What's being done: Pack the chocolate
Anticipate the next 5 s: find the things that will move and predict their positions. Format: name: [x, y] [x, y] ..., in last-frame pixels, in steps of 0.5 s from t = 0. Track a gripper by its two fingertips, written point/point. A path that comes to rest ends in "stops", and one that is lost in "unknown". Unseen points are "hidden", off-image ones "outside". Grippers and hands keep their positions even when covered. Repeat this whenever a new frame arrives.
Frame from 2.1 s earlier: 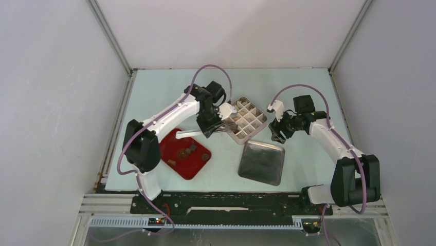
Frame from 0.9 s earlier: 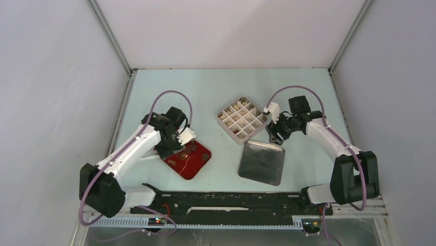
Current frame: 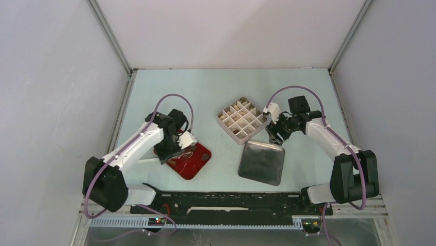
white-handled metal tongs: [166, 158] [181, 142] [204, 129] [215, 128] [217, 128] [204, 127] [155, 155] [142, 160] [141, 157] [142, 153] [144, 152]
small brown chocolate: [189, 152] [210, 136] [231, 121] [241, 121] stops
robot's left gripper: [161, 159]/[162, 163] [179, 144]/[181, 147] [210, 125]/[212, 128] [214, 130]/[216, 133] [215, 129]/[218, 134] [207, 127]/[209, 131] [152, 154]/[153, 159] [142, 158]/[142, 164] [140, 152]/[140, 159] [142, 147]/[141, 155] [145, 148]/[143, 156]

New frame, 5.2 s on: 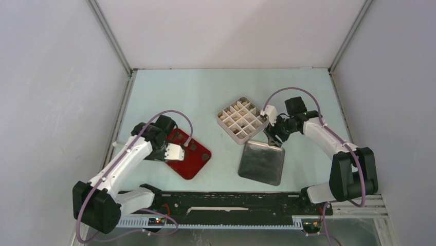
white-handled metal tongs: [144, 152] [154, 147] [182, 131] [216, 112] [226, 118] [233, 121] [221, 122] [189, 130] [159, 146] [158, 147] [162, 148]
rectangular brown chocolate: [172, 162] [182, 155] [211, 130] [242, 101] [251, 109] [258, 113] stops
robot's left gripper: [145, 148]/[144, 156] [146, 151]/[145, 156] [183, 131]/[183, 136] [223, 111]/[225, 115] [231, 119]/[233, 122] [231, 121]/[234, 126] [227, 117]/[230, 122] [174, 132]/[178, 137] [155, 144]/[160, 150] [156, 148]/[161, 152] [159, 151]/[161, 153]
robot's right gripper: [269, 144]/[274, 134] [269, 144]/[275, 134] [271, 142]/[277, 132] [274, 139]/[281, 130] [275, 138]/[282, 130] [275, 138]/[282, 130] [275, 139]/[281, 130] [273, 140]/[279, 131] [270, 142]/[275, 133] stops

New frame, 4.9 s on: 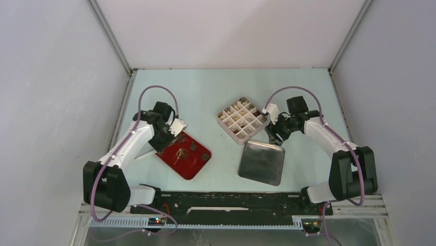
white-handled metal tongs: [159, 148] [181, 143] [201, 138] [211, 132] [205, 133] [200, 133] [174, 151] [169, 156] [168, 156] [175, 151] [197, 138]
dark chocolate piece: [182, 139] [207, 137] [230, 134] [241, 131] [241, 133] stops
square dark chocolate: [193, 147] [193, 147] [193, 147] [193, 147] [193, 147] [193, 147] [193, 147] [193, 147] [193, 147] [201, 143] [226, 133]
robot's left gripper: [158, 150]/[160, 152] [176, 148]/[178, 150] [202, 138]/[203, 141] [212, 135]/[213, 138] [210, 134]/[212, 139] [201, 132]/[203, 137] [167, 151]/[171, 158] [168, 155]/[173, 161] [166, 153]/[171, 159] [168, 152]/[171, 157] [195, 136]/[198, 142]

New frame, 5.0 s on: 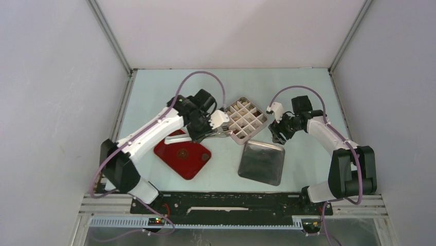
white-handled metal tongs: [198, 137] [218, 128] [221, 128] [217, 128] [194, 144] [176, 159] [177, 159] [183, 153] [203, 133] [232, 120] [232, 124]
square dark chocolate: [228, 132] [244, 124] [248, 127] stops
round dark chocolate: [205, 157] [205, 157] [205, 157] [205, 157] [205, 157] [205, 157] [205, 157] [212, 150] [235, 129] [259, 113] [258, 120]
robot's left gripper: [198, 136]/[200, 141] [218, 128]/[220, 133] [219, 130]/[222, 136] [218, 126]/[221, 133] [179, 150]/[181, 157] [173, 155]/[176, 163] [175, 157]/[178, 165] [176, 155]/[178, 160] [205, 133]/[207, 138] [231, 120]/[233, 124] [230, 126]/[233, 131]

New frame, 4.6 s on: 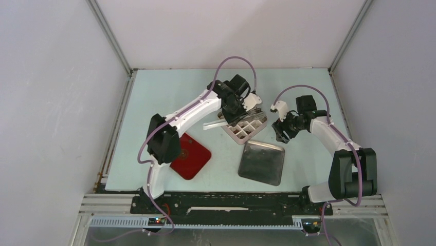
white-handled metal tongs: [234, 121] [232, 126] [222, 128] [212, 130] [176, 138] [162, 144] [160, 145] [159, 146] [177, 139] [207, 127] [231, 120]
round dark chocolate: [260, 115] [257, 122] [256, 123] stops
dark chocolate piece: hidden hidden hidden [178, 133] [178, 133] [178, 133] [178, 133] [177, 133] [201, 128] [233, 118] [256, 112]
robot's left gripper: [232, 121]/[235, 126] [230, 127]/[232, 131] [230, 126]/[233, 132] [222, 124]/[225, 130] [168, 137]/[174, 142] [157, 144]/[163, 147] [158, 147]/[164, 151] [158, 149]/[163, 151] [169, 144]/[173, 147] [208, 128]/[210, 132] [233, 119]/[235, 123]

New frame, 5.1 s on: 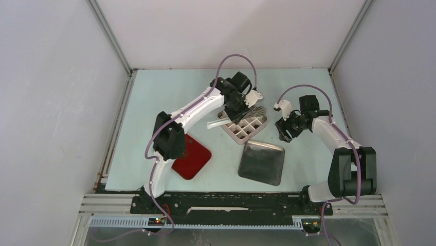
white-handled metal tongs: [236, 118] [238, 121] [228, 121] [185, 117] [154, 123] [157, 126] [159, 129] stops
robot's left gripper: [236, 120]/[238, 124] [237, 122]/[240, 126] [228, 124]/[230, 129] [181, 120]/[185, 122] [152, 126]/[157, 129] [151, 128]/[159, 131] [154, 122]/[164, 128] [219, 137]/[220, 148] [239, 170]/[237, 177] [246, 173]/[245, 178] [248, 176]/[247, 179]
robot's right gripper: [280, 138]/[288, 130] [280, 138]/[288, 130] [280, 138]/[288, 130] [280, 138]/[288, 130] [278, 139]/[285, 131] [278, 140]/[285, 131] [277, 140]/[284, 132] [278, 139]/[285, 131] [287, 131]/[296, 126] stops

